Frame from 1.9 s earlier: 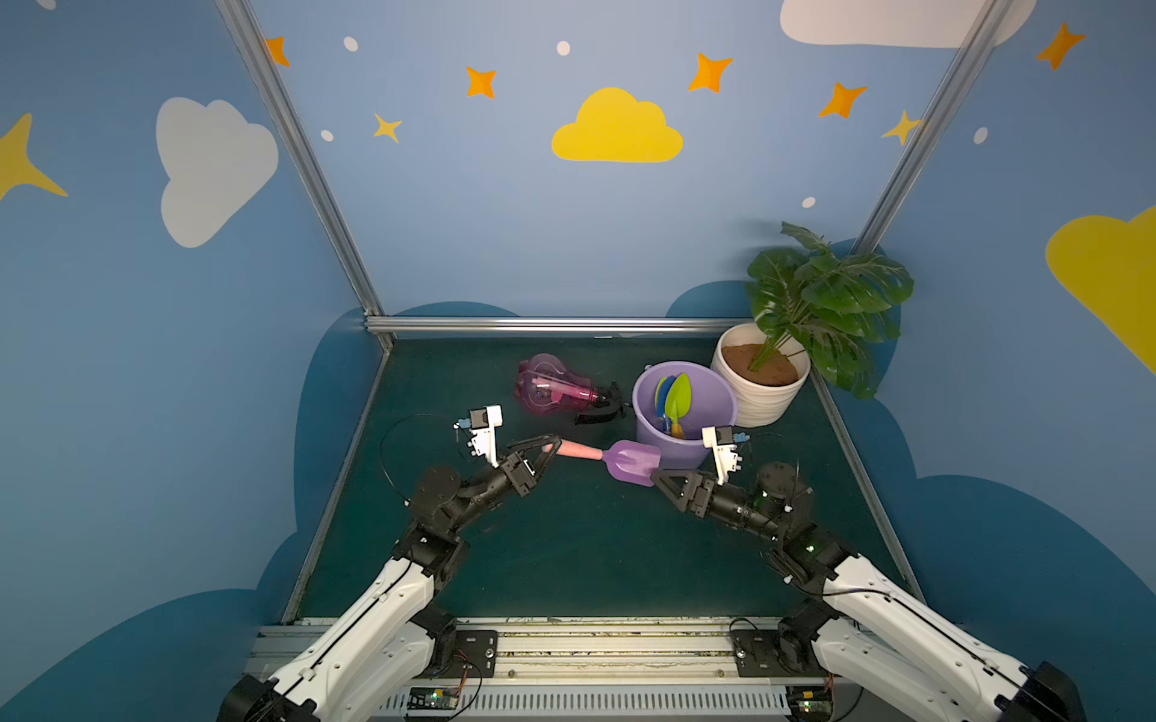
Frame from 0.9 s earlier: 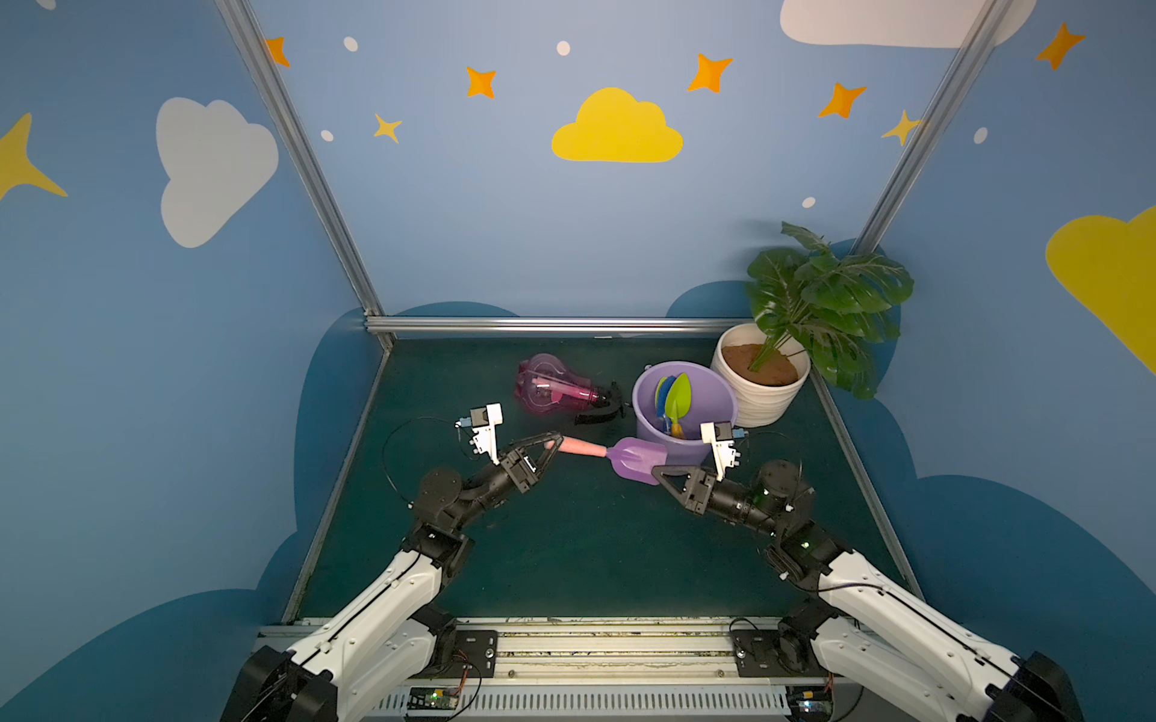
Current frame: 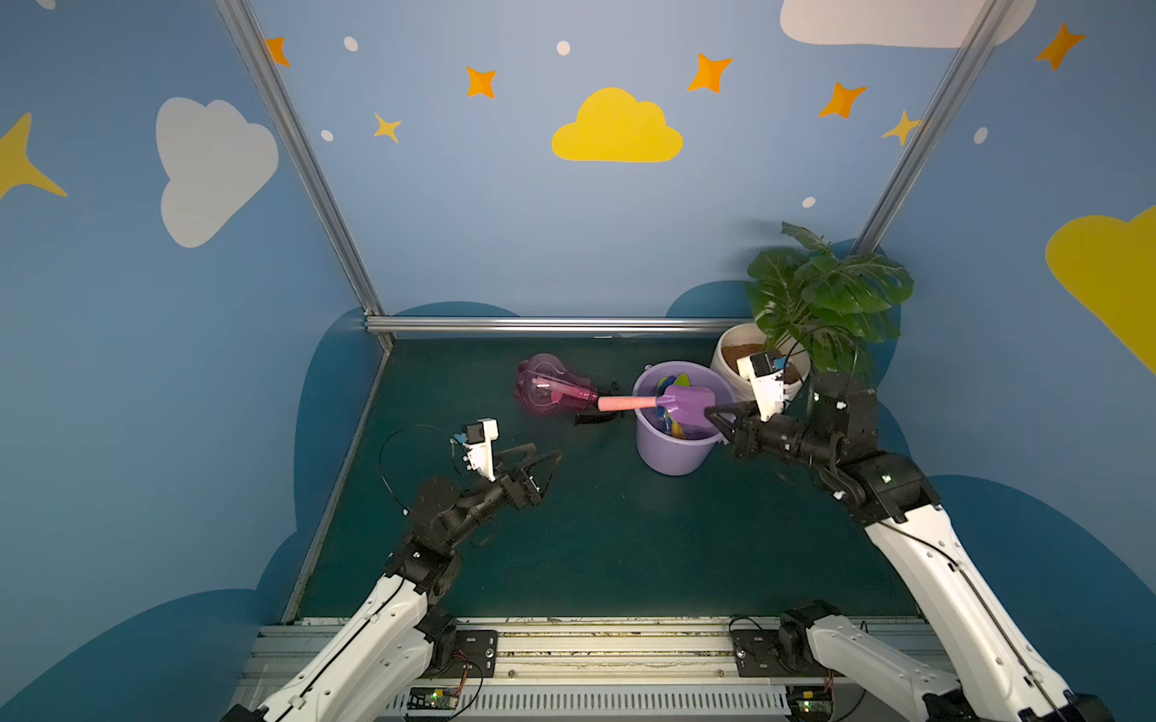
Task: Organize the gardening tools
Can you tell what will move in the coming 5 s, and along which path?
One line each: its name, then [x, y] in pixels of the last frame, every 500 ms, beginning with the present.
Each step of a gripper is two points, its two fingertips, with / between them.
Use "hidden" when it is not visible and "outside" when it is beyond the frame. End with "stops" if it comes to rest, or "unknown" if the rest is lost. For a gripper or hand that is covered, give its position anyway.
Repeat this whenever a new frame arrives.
purple shovel with pink handle: [667, 406] [697, 368] [715, 374] [708, 387] [700, 401] [693, 410] stops
left gripper: [536, 446]/[562, 455] [540, 449]/[562, 458] [544, 449]/[564, 458] [541, 450]/[562, 459] [539, 451]/[560, 460] [536, 451]/[558, 460] [537, 453]/[560, 458] [550, 449]/[569, 449] [566, 462]/[582, 446] [578, 486]/[591, 469] [581, 477]/[601, 475]
right gripper: [704, 415]/[708, 408] [730, 366]/[733, 359] [744, 365]/[748, 357] [727, 379]/[732, 373] [711, 394]/[716, 388] [695, 406]/[705, 401] [685, 406]/[710, 406] [673, 407]/[700, 416] [682, 432]/[700, 449] [702, 459]/[718, 482] [705, 467]/[722, 495]

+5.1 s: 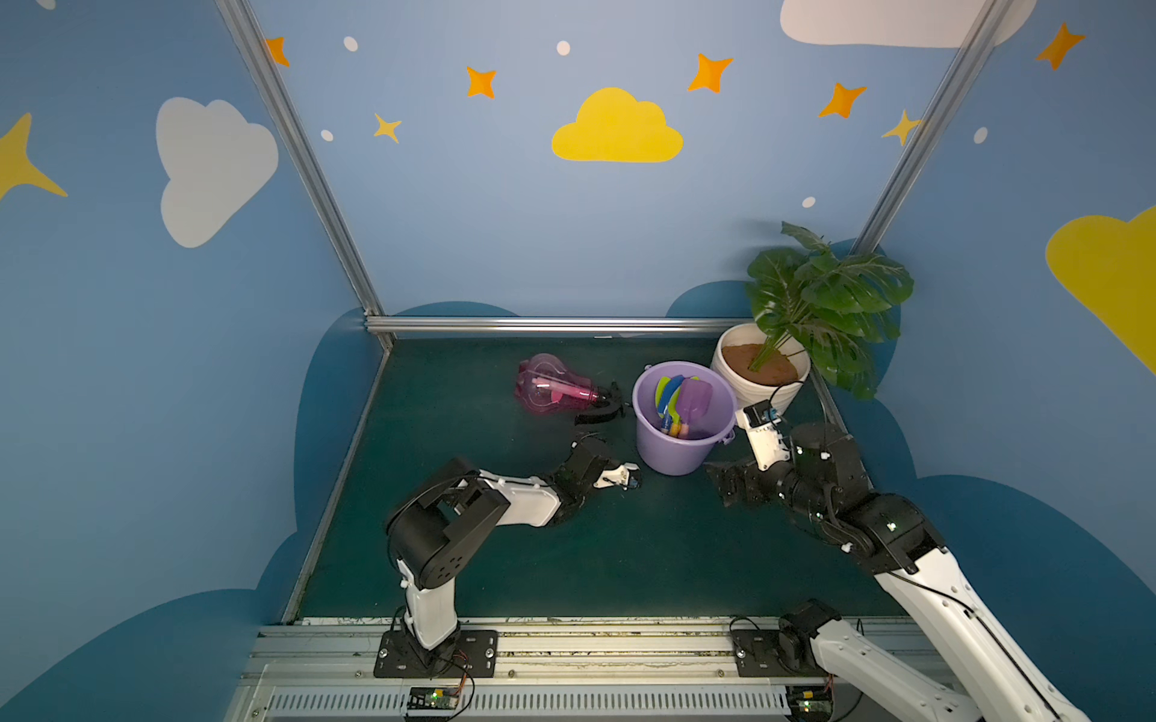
pink spray bottle: [565, 390] [565, 390] [565, 390] [565, 390] [561, 392] [548, 404] [538, 412] [532, 415] [538, 421] [547, 430] [550, 436]
left gripper: [582, 473]/[603, 475] [585, 431]/[614, 435] [586, 416]/[614, 420] [591, 413]/[608, 417] [589, 414]/[604, 418] [574, 419]/[588, 423] [556, 421]/[569, 425] [534, 418]/[546, 421] [523, 413]/[535, 416] [523, 413]/[535, 418] [523, 422]/[547, 429]

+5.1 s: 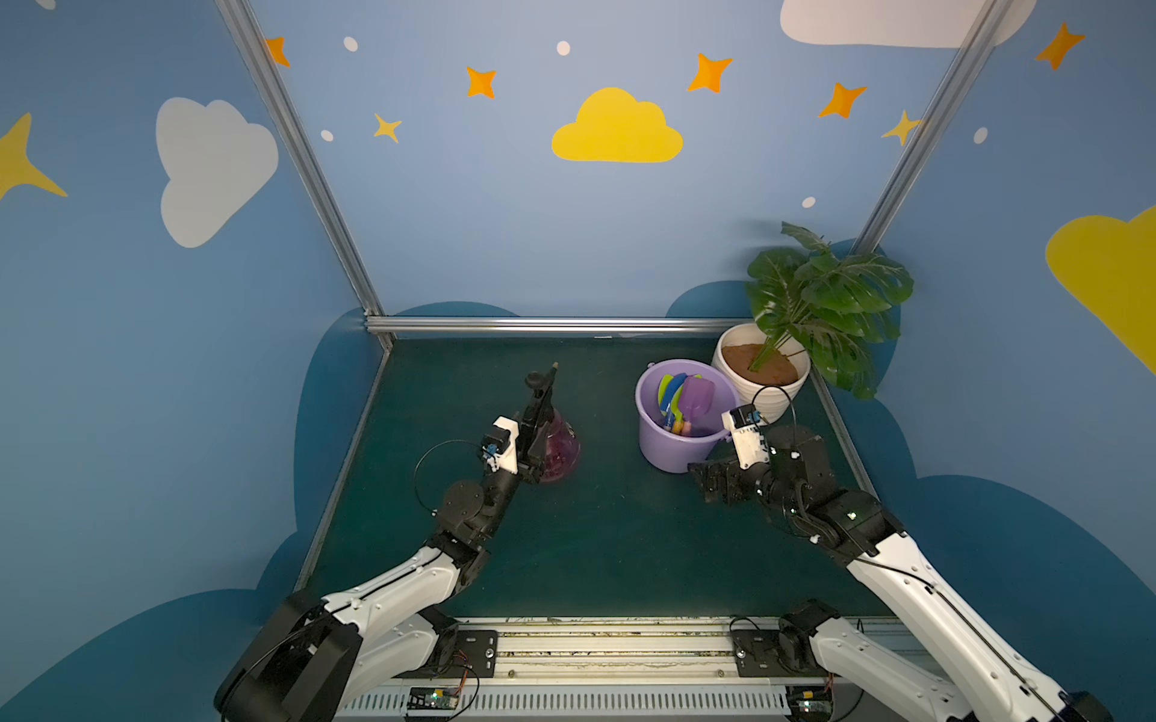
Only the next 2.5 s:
left gripper: [518, 424]/[549, 431] [484, 451]/[515, 462] [453, 458]/[488, 458] [455, 461]/[488, 460] [463, 461]/[495, 460] [471, 464]/[502, 466]
right gripper: [688, 466]/[708, 496] [726, 453]/[728, 482] [764, 448]/[753, 477] [754, 445]/[745, 471] [747, 440]/[739, 465] [737, 440]/[732, 464]

